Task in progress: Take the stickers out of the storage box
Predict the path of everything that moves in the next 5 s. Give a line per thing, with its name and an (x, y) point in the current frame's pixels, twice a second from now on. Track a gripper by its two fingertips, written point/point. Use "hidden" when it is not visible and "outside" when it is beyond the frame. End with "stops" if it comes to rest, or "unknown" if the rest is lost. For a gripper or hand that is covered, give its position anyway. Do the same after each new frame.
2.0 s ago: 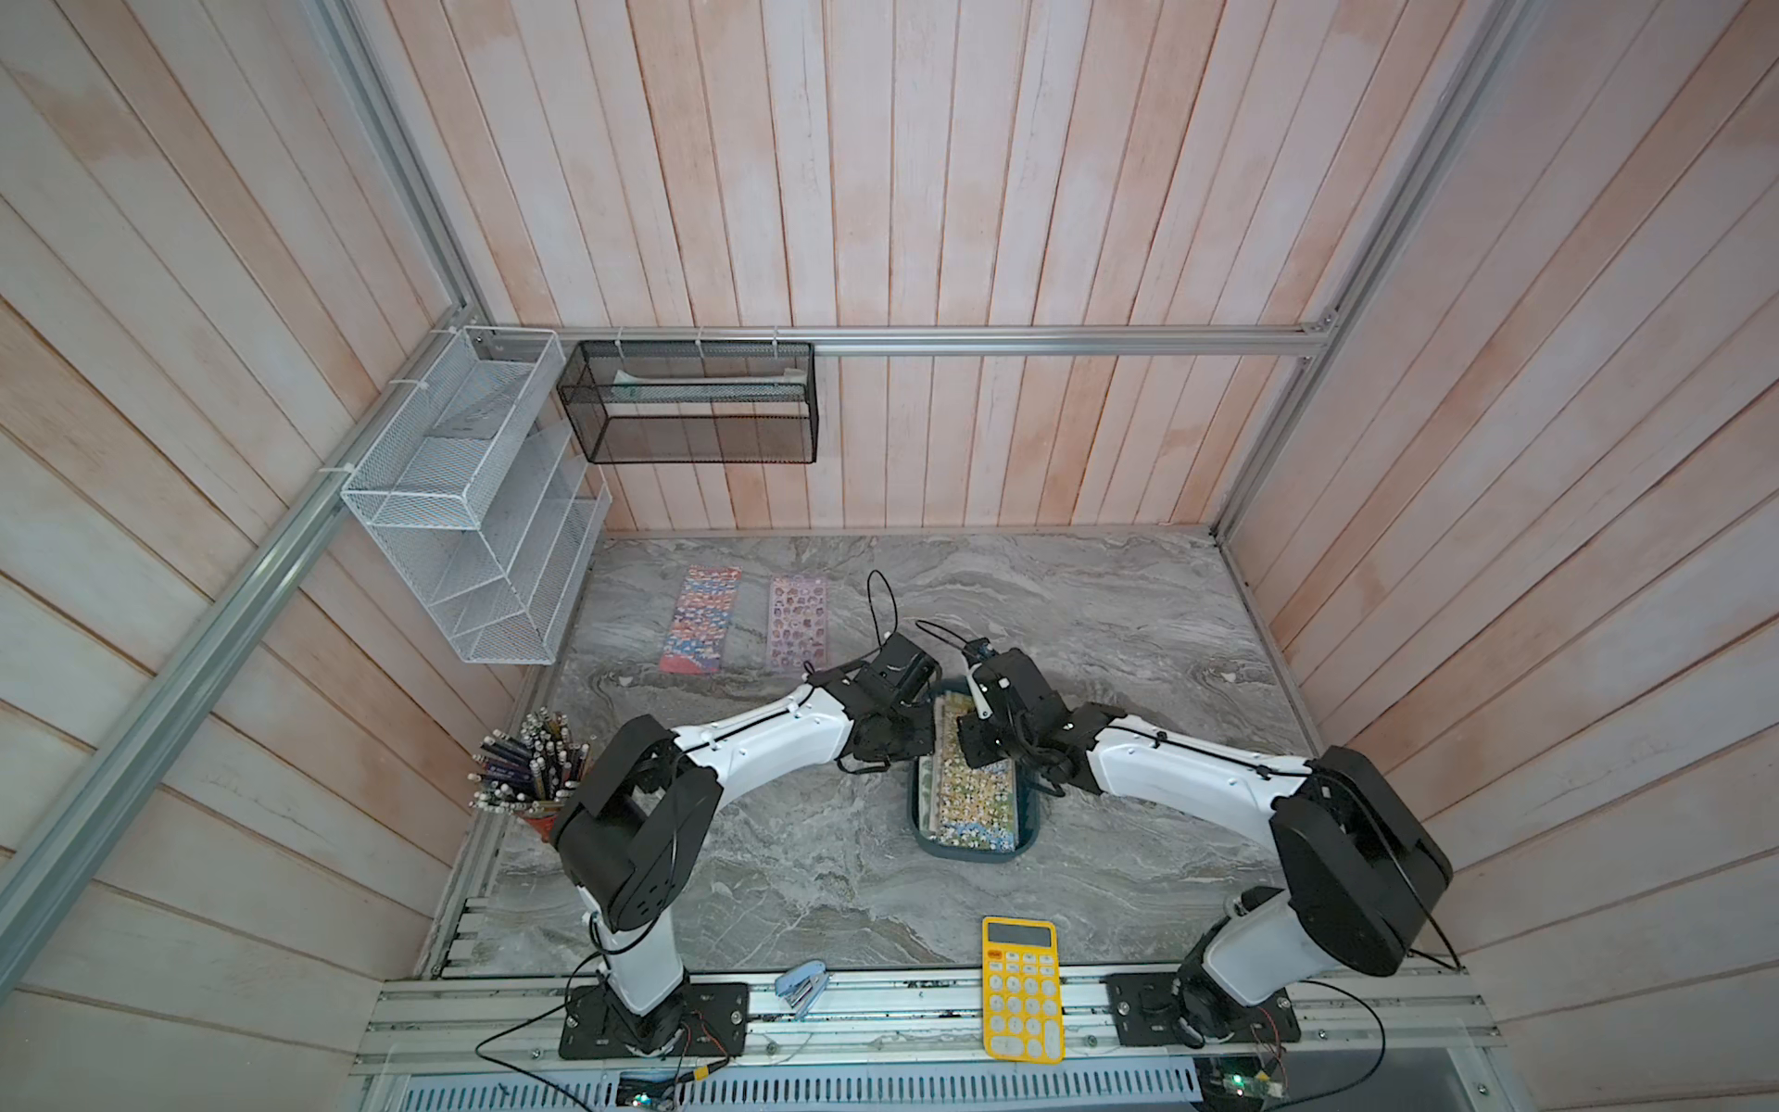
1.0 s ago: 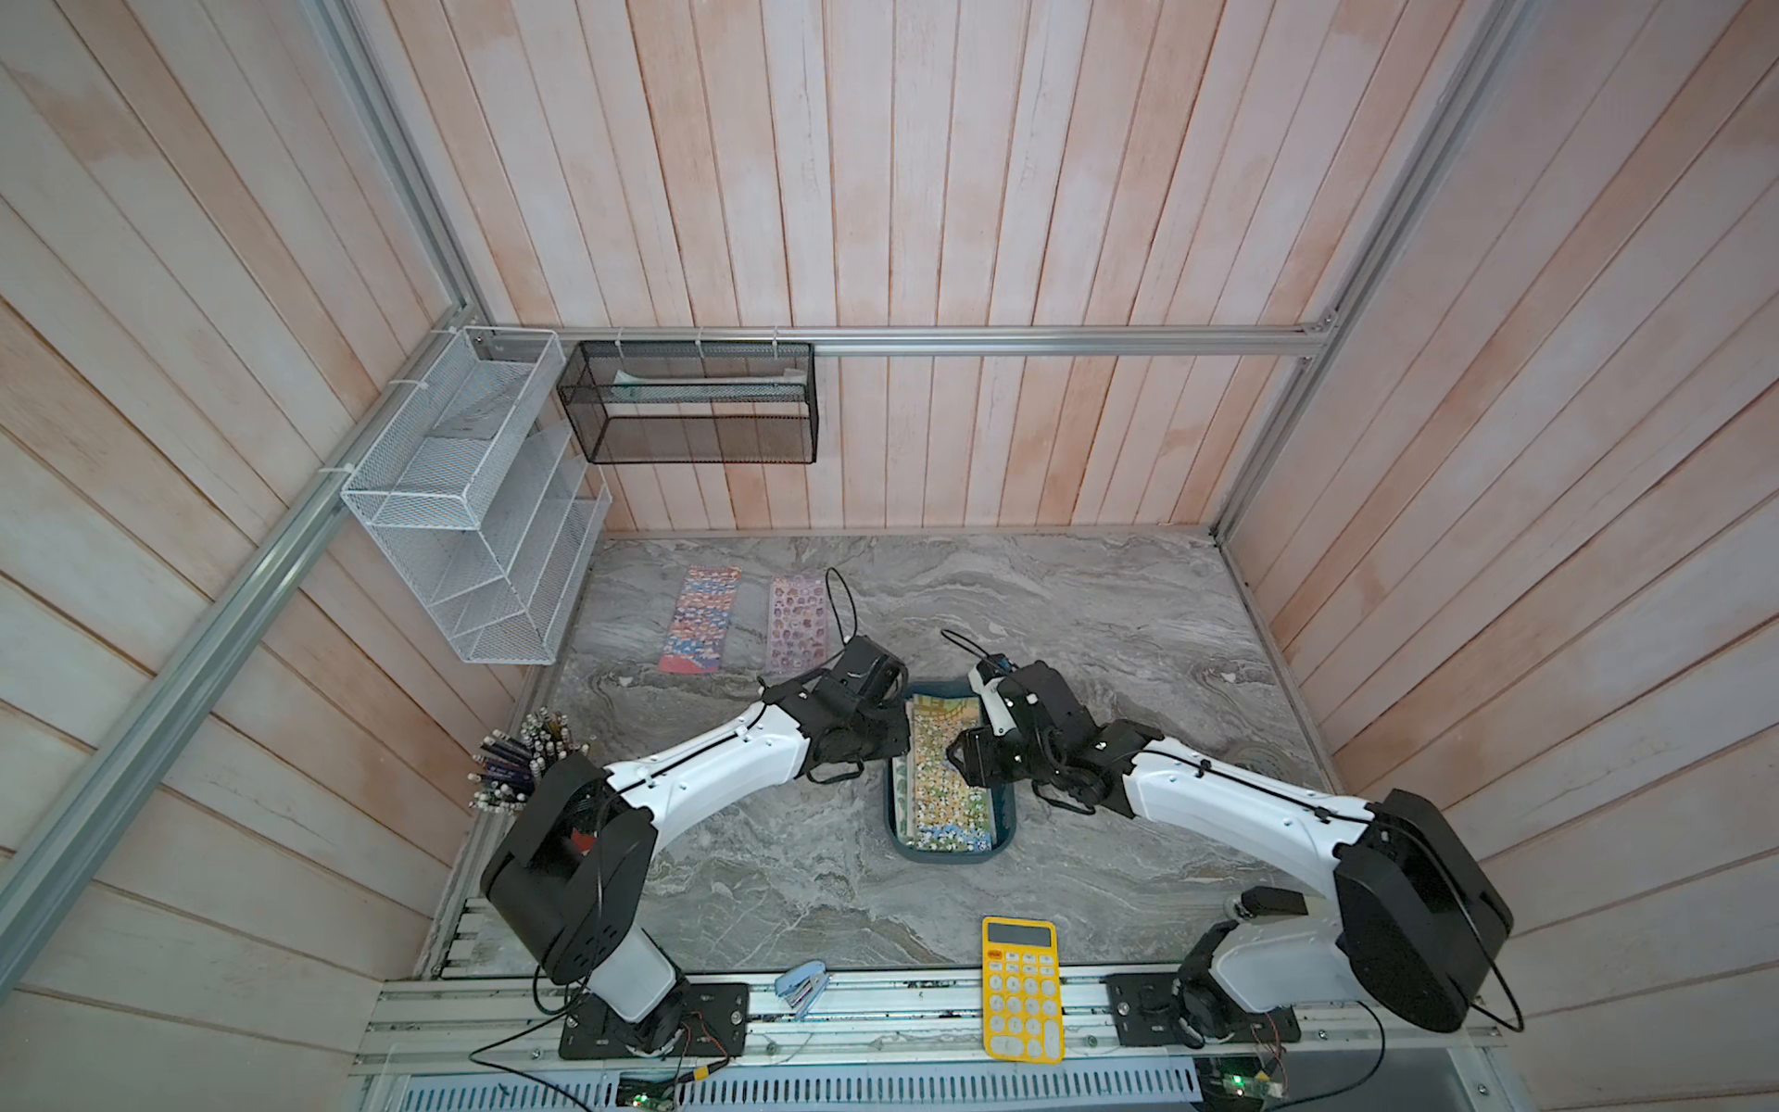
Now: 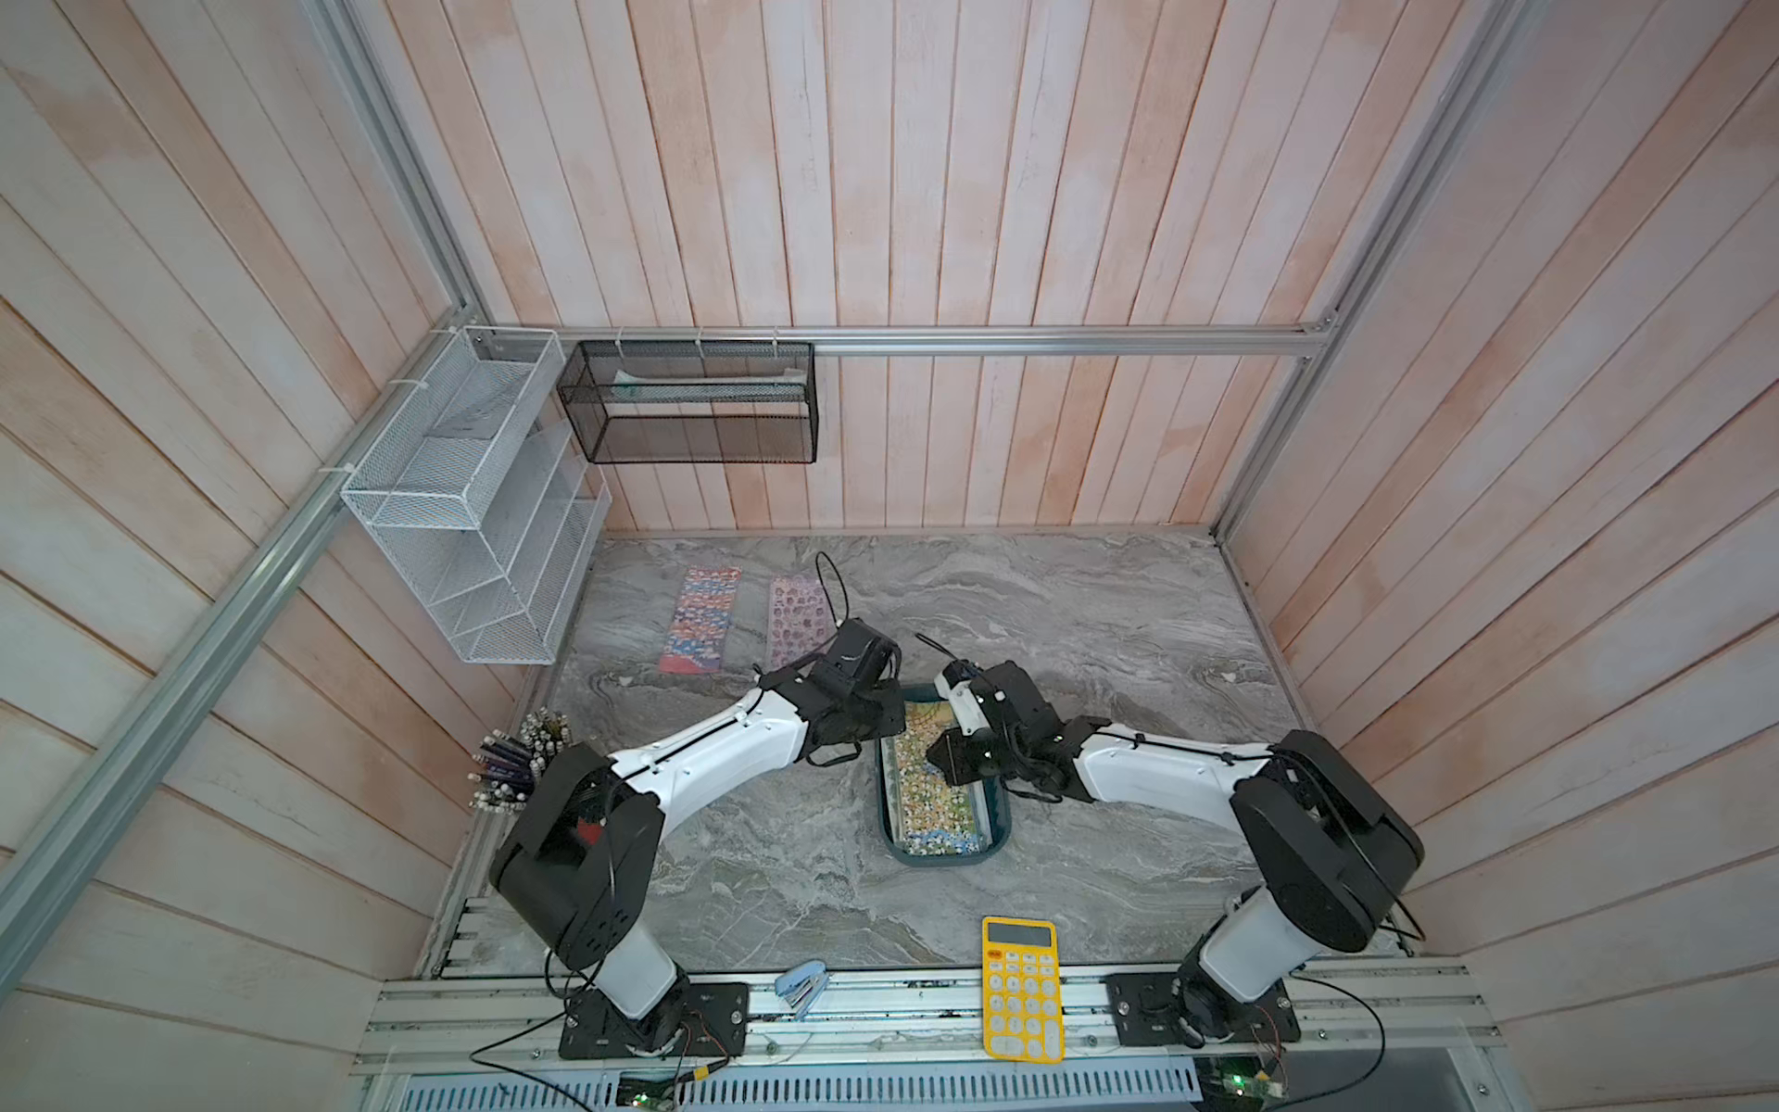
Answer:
yellow sticker sheet: (931, 776) (931, 776) (936, 771) (926, 756) (919, 756) (912, 756) (916, 749) (932, 738) (946, 715) stops
robot's left gripper: (879, 716)/(901, 712) (889, 730)/(905, 727) (906, 725)/(907, 725) (902, 696)/(903, 695) (893, 704)/(894, 704) (889, 701)/(890, 701) (882, 707)/(895, 698) (872, 704)/(896, 690) (870, 683)/(899, 672) (916, 688)/(939, 683) (908, 672)/(935, 667)
robot's right gripper: (927, 755)/(933, 754) (924, 756)/(929, 754) (937, 744)/(943, 743) (954, 708)/(979, 703) (929, 734)/(960, 730) (932, 745)/(938, 745) (943, 736)/(944, 736) (958, 723)/(958, 723) (973, 704)/(974, 704) (977, 694)/(978, 694) (985, 688)/(986, 688)

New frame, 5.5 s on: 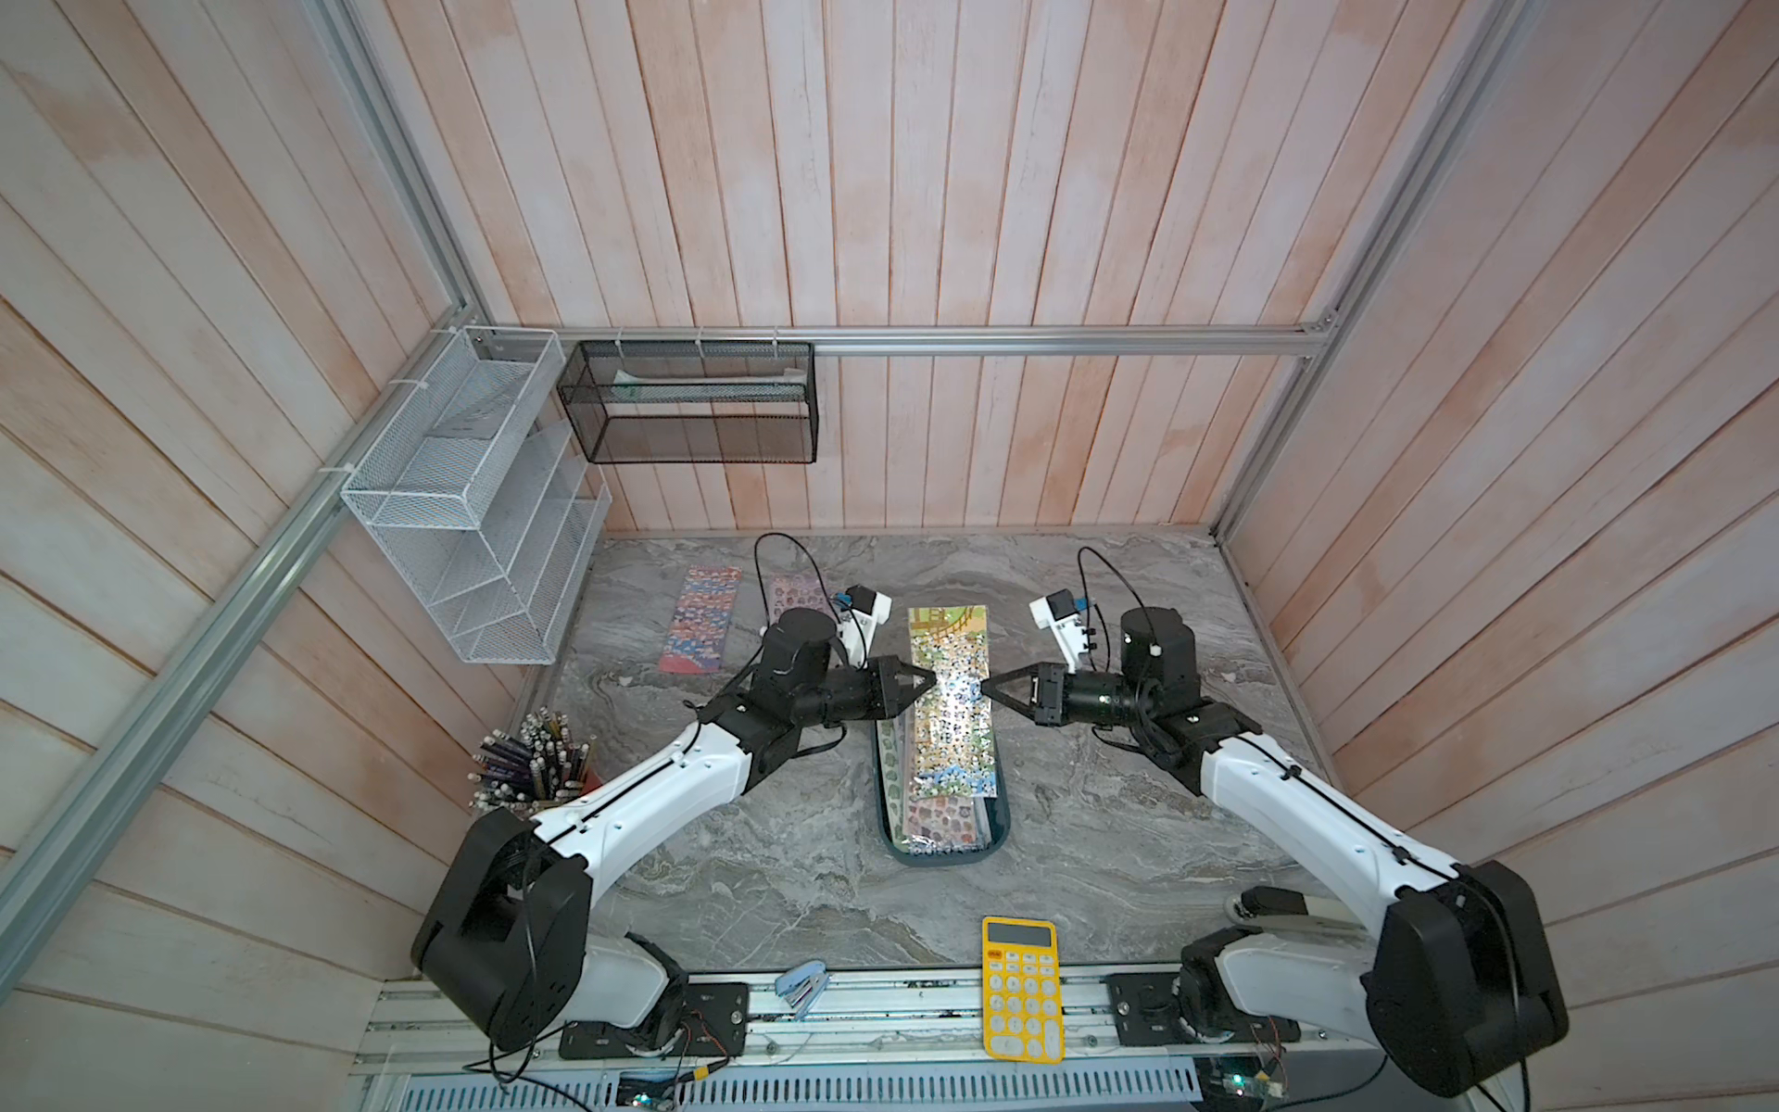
yellow sticker sheet: (951, 698) (923, 641) (882, 602) (886, 599) (885, 604) stops
robot's left gripper: (933, 679)/(934, 679) (906, 609)/(907, 608) (866, 582)/(867, 581) (869, 578)/(871, 577) (864, 589)/(865, 588) (852, 598)/(863, 594) (852, 595)/(860, 592) (872, 587)/(899, 584) (835, 705)/(865, 700) (872, 742)/(898, 738) (883, 739)/(909, 736)
robot's right gripper: (983, 686)/(983, 686) (982, 679)/(1010, 677) (1000, 690)/(1036, 684) (999, 707)/(1036, 702) (996, 708)/(1034, 704) (995, 710)/(1032, 706) (997, 710)/(1031, 707) (986, 722)/(1026, 711) (928, 756)/(970, 735) (914, 768)/(947, 753) (903, 771)/(922, 764)

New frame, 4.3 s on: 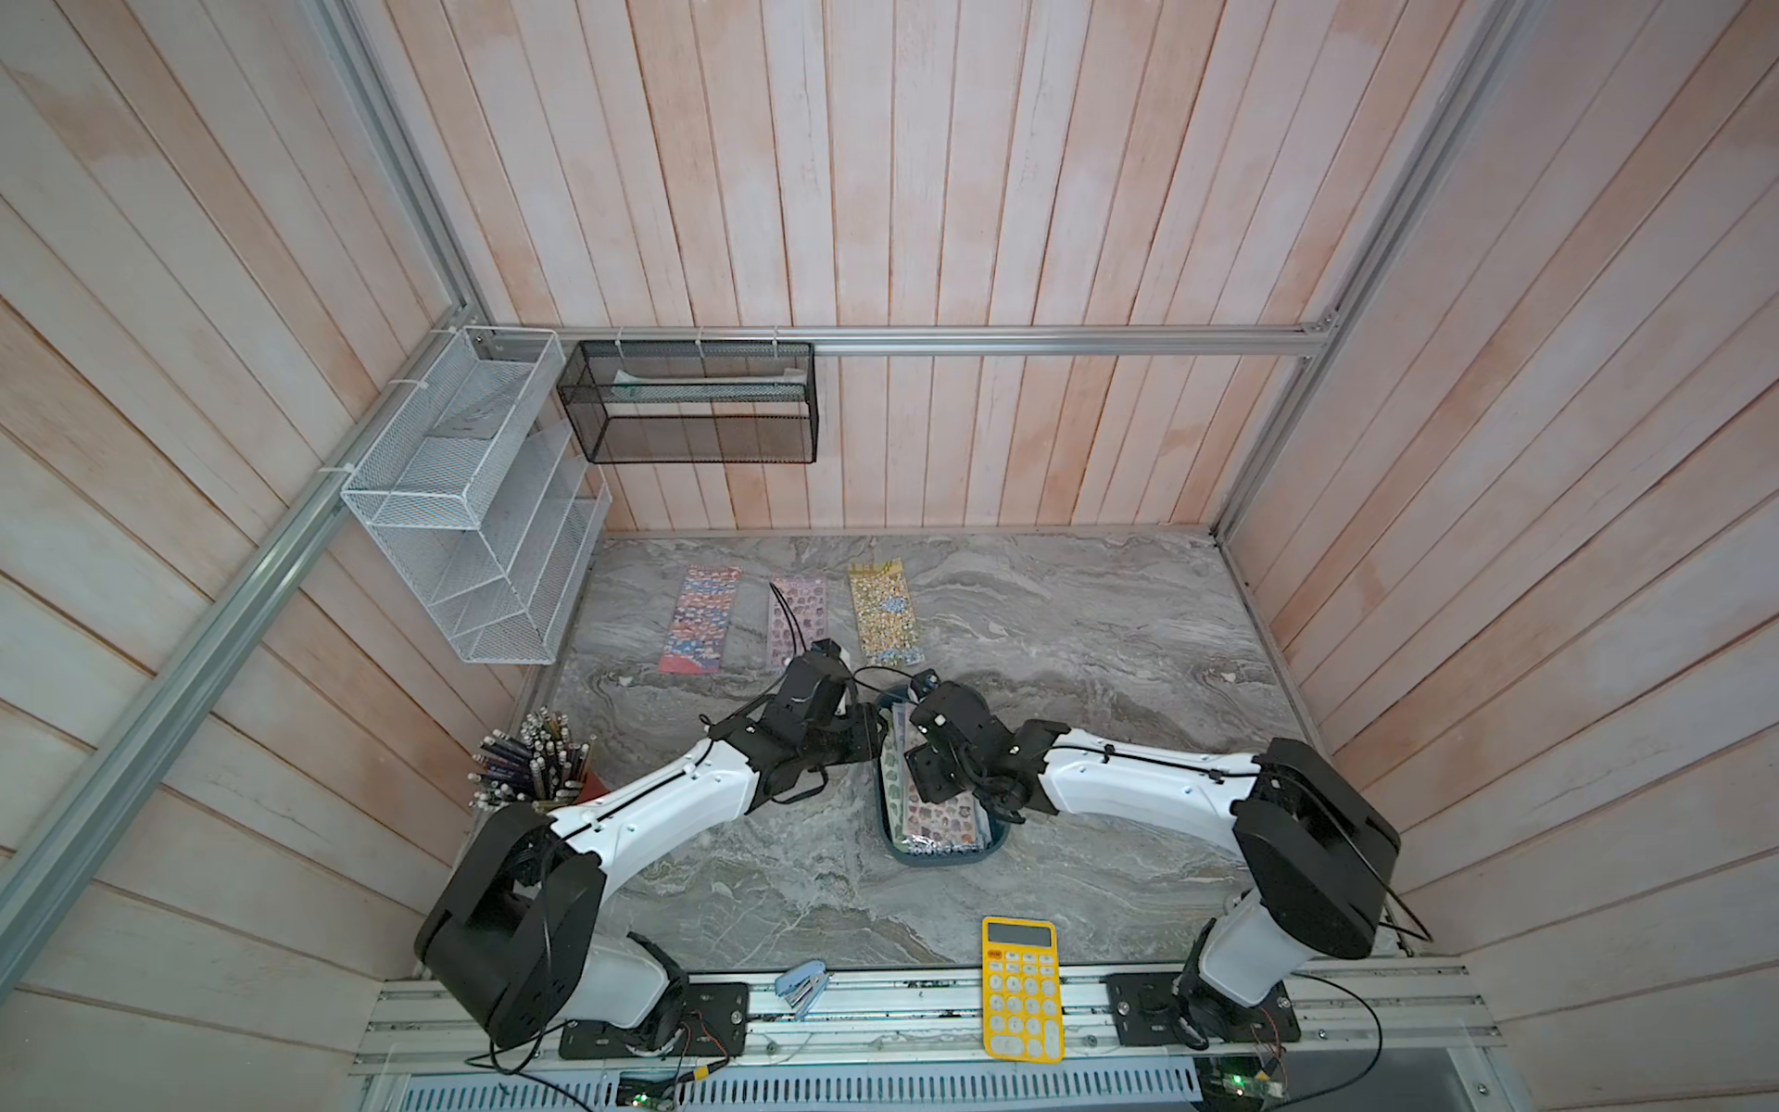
pink sticker sheet: (939, 776) (928, 776) (934, 778) (927, 777) (922, 775) (919, 774) (916, 773) (910, 752) (902, 699) (907, 651) (911, 648)
robot's left gripper: (856, 732)/(887, 727) (879, 748)/(902, 745) (886, 739)/(907, 736) (885, 742)/(901, 739) (881, 743)/(906, 738) (876, 718)/(904, 711) (873, 724)/(901, 717) (892, 723)/(894, 722) (880, 640)/(881, 640) (879, 597)/(880, 596) (881, 601)/(881, 601)
robot's right gripper: (913, 764)/(954, 745) (898, 771)/(918, 762) (919, 761)/(937, 755) (939, 774)/(958, 769) (915, 770)/(930, 767) (913, 771)/(926, 768) (913, 771)/(926, 768) (918, 771)/(931, 768) (979, 680)/(1014, 674) (956, 687)/(979, 680) (935, 670)/(942, 668)

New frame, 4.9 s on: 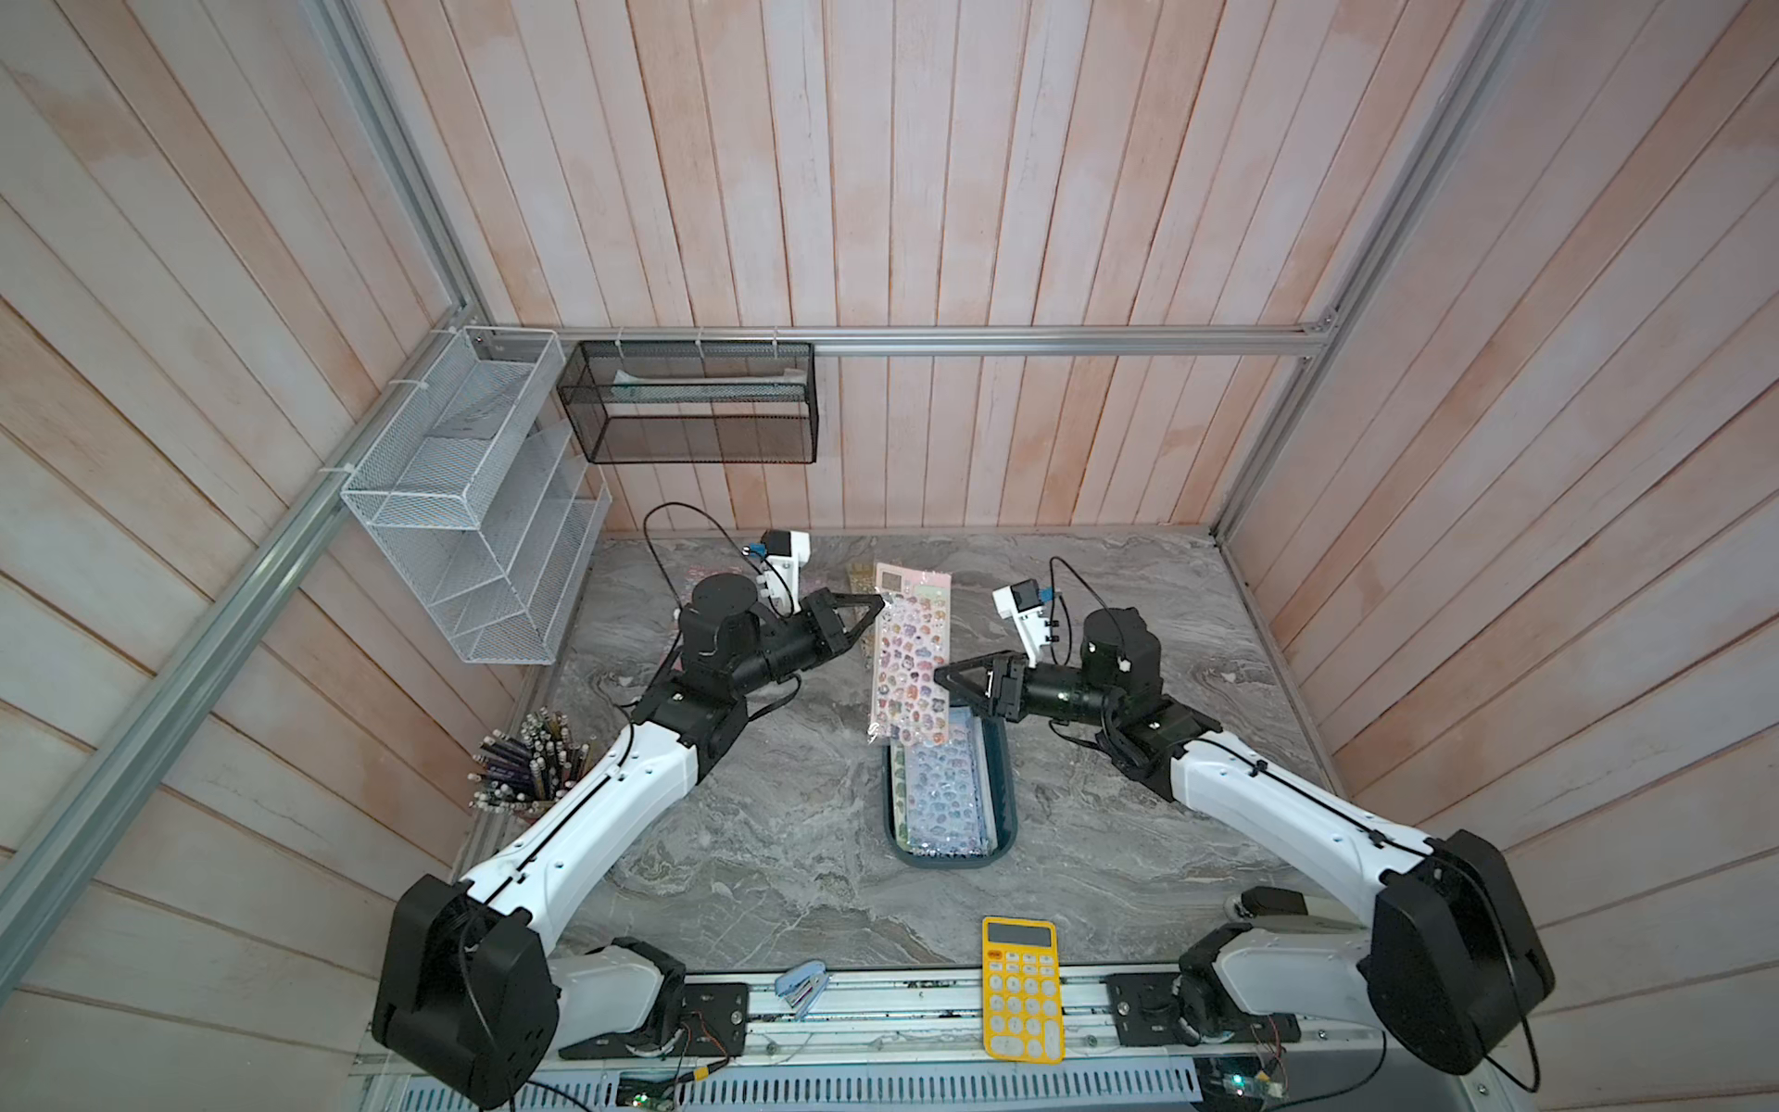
pink sticker sheet: (909, 653) (920, 625) (931, 598) (962, 590) (985, 586) (977, 598) (969, 609) stops
robot's left gripper: (881, 602)/(881, 601) (877, 603)/(884, 599) (853, 638)/(883, 628) (864, 703)/(897, 697) (867, 737)/(899, 733) (882, 746)/(896, 744) (878, 758)/(885, 756) (866, 770)/(873, 768) stops
robot's right gripper: (936, 674)/(946, 671) (934, 664)/(935, 664) (957, 611)/(957, 610) (990, 593)/(990, 593) (998, 592)/(999, 592) (987, 602)/(988, 602) (984, 615)/(985, 615) (984, 613)/(1001, 614) (1005, 591)/(1033, 590) (943, 702)/(970, 692) (920, 785)/(936, 777)

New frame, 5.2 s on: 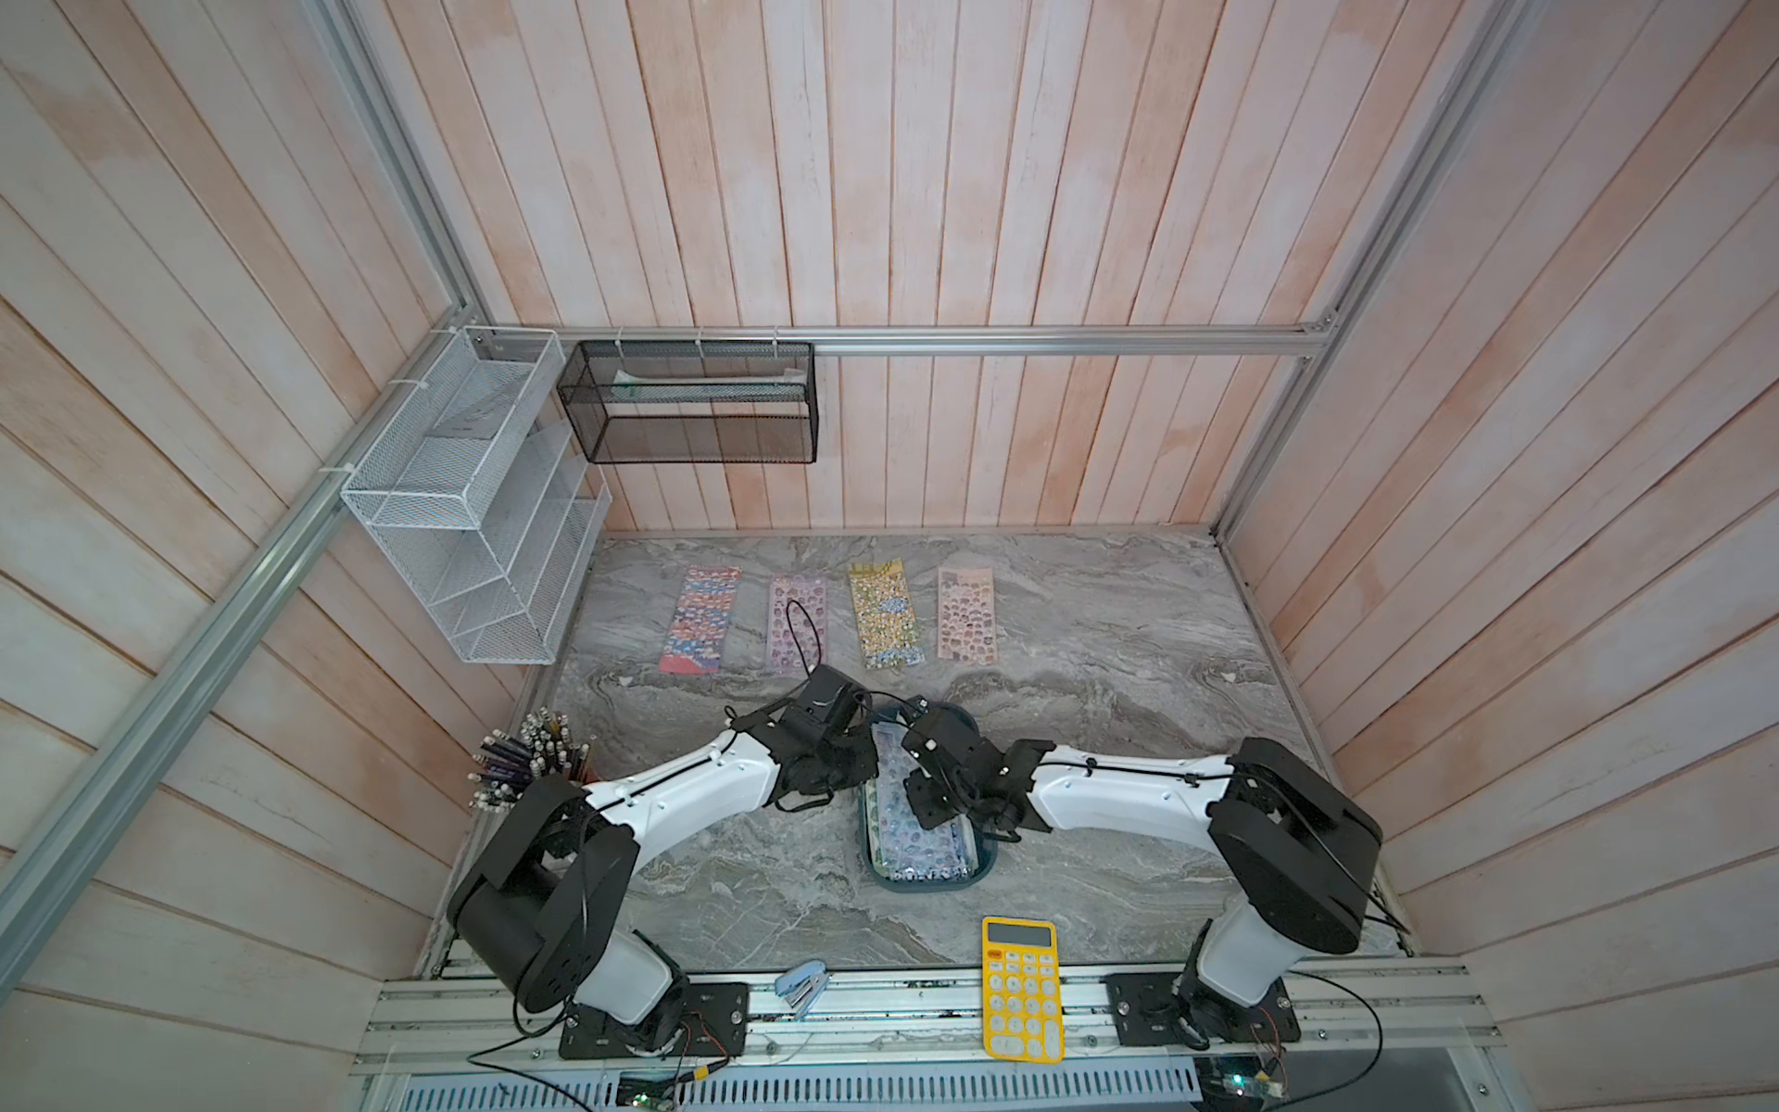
pale blue sticker sheet: (917, 798) (898, 795) (901, 795) (901, 795) (899, 792) (895, 783) (892, 775) (900, 743) (927, 674) (938, 651) (939, 631)
robot's left gripper: (863, 766)/(868, 764) (862, 765)/(867, 763) (861, 764)/(865, 763) (861, 764)/(865, 763) (860, 764)/(868, 762) (855, 754)/(885, 744) (869, 746)/(871, 746) (866, 683)/(868, 683) (909, 611)/(910, 611) (919, 602)/(920, 602) (900, 606)/(927, 605)
robot's right gripper: (914, 789)/(926, 782) (881, 778)/(890, 775) (888, 781)/(898, 775) (907, 793)/(929, 782) (900, 791)/(913, 787) (901, 796)/(902, 796) (903, 795)/(905, 795) (915, 721)/(929, 716) (962, 669)/(982, 662) (955, 686)/(960, 683) (966, 664)/(967, 663)

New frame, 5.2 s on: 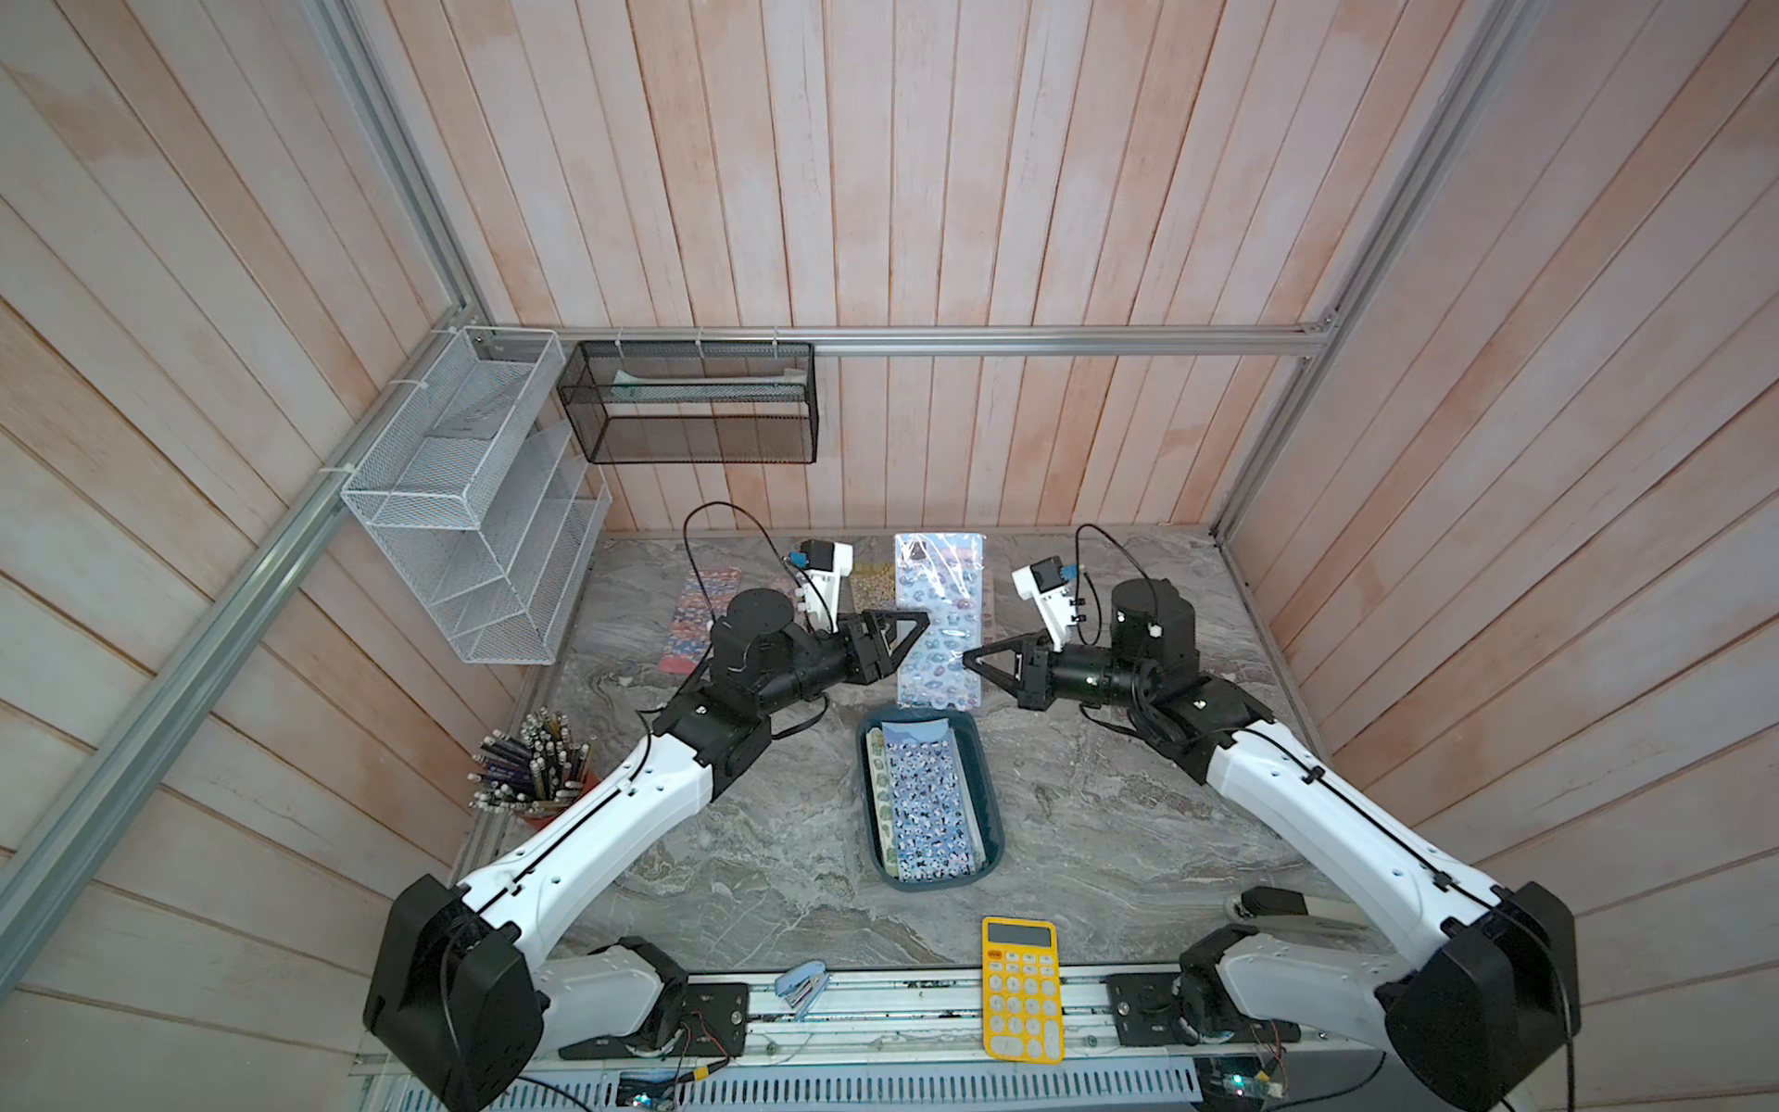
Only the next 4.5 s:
pale blue sticker sheet: (939, 620) (942, 622) (945, 625) (995, 612) (1047, 601) (1052, 610) stops
robot's left gripper: (903, 620)/(927, 619) (927, 627)/(928, 627) (922, 624)/(939, 622) (873, 627)/(919, 623) (811, 638)/(858, 623) (815, 641)/(863, 627) (826, 649)/(867, 638) (821, 668)/(863, 655) (833, 726)/(877, 716) (845, 762)/(888, 748)
robot's right gripper: (965, 658)/(966, 657) (962, 666)/(966, 664) (963, 675)/(964, 675) (1014, 639)/(1016, 639) (1064, 632)/(1065, 632) (1064, 643)/(1066, 643) (1058, 639)/(1068, 641) (1073, 637)/(1102, 639) (1040, 592)/(1074, 588) (947, 716)/(974, 703)

